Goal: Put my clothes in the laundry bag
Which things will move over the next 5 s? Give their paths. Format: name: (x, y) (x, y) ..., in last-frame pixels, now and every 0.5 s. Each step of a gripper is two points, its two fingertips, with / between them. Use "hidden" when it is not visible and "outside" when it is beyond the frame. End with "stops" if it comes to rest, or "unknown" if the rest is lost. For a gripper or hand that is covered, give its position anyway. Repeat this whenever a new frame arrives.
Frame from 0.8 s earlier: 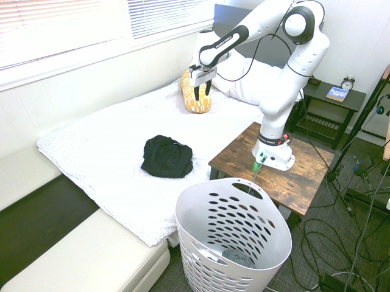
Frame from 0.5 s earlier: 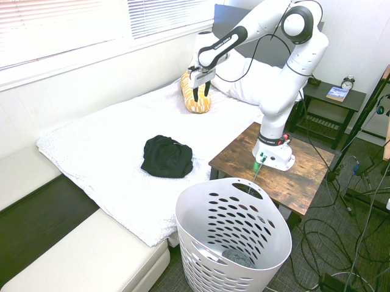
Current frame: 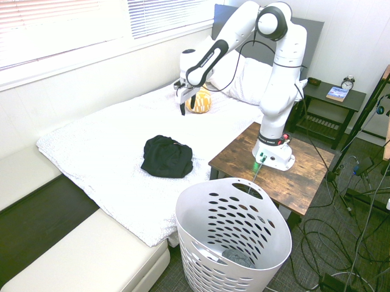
black garment: (168, 158) (168, 158) (168, 158) (168, 158) (168, 158) (167, 158) (164, 154) (153, 139) (177, 153) (219, 184) (234, 217)
robot gripper: (183, 116)/(192, 109) (176, 136)/(184, 130) (175, 148)/(184, 142) (175, 159)/(184, 153) (175, 159)/(182, 154) (172, 157)/(176, 154) (159, 137)/(162, 135) (147, 116)/(149, 113) (183, 128)/(182, 125) (239, 159)/(235, 155) (244, 198)/(240, 194)

